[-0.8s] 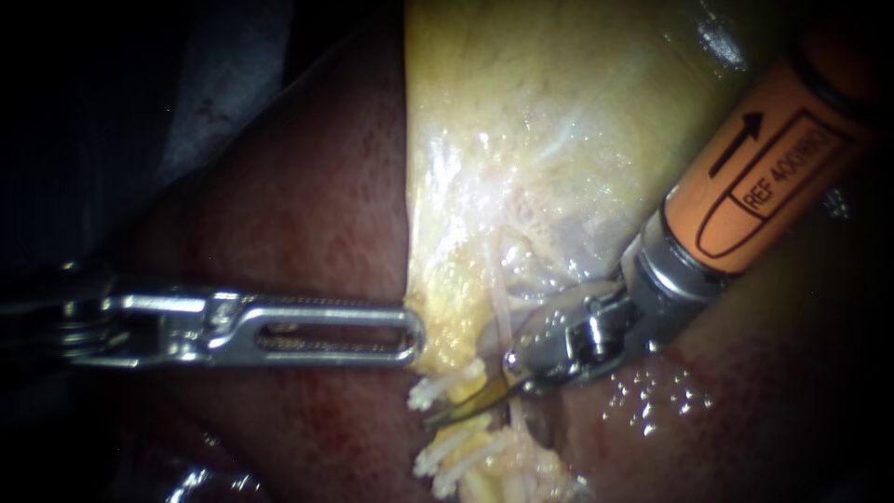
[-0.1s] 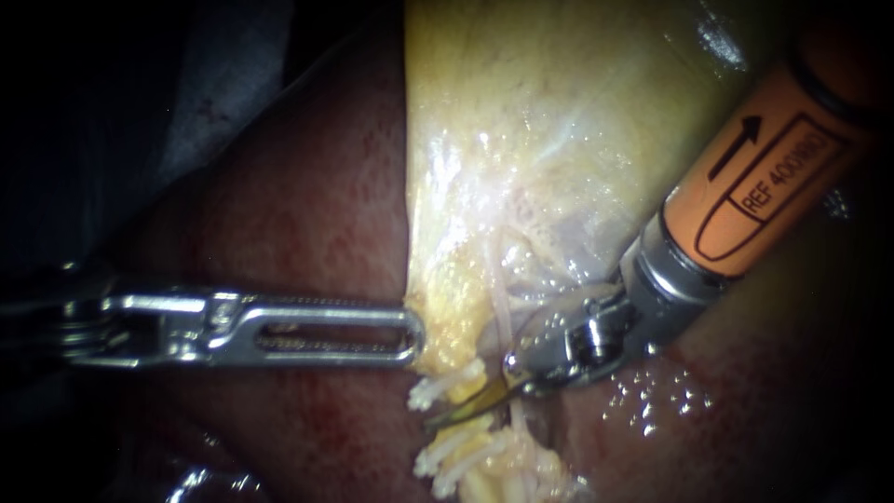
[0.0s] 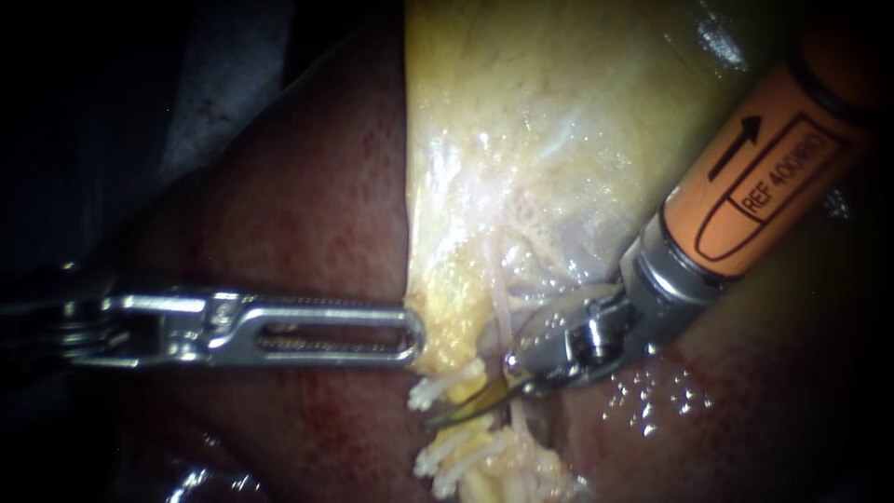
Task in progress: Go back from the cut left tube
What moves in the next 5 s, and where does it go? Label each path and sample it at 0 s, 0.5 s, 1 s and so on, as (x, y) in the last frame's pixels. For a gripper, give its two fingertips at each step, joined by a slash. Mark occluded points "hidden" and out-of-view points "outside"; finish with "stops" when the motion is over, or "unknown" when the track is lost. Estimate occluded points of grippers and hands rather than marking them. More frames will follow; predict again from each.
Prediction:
yellow gallbladder with clipped duct: (552, 165) (552, 165) (552, 165) (552, 165) (552, 165) (552, 165) (552, 165) (554, 164) (565, 161) (574, 158) (577, 158)
left gripper: (425, 334)/(418, 341) (425, 334)/(418, 341) (425, 334)/(418, 341) (424, 334)/(417, 341) (423, 333)/(416, 340) (422, 331)/(415, 339) (422, 330)/(415, 339) (426, 327)/(419, 336) (452, 314)/(445, 322) (472, 297)/(465, 305) (476, 292)/(469, 301)
right gripper (scissors): (423, 421)/(425, 429) (424, 419)/(425, 438) (425, 417)/(427, 447) (438, 412)/(444, 450) (484, 392)/(500, 436) (554, 345)/(579, 400) (620, 287)/(651, 359) (672, 242)/(708, 328) stops

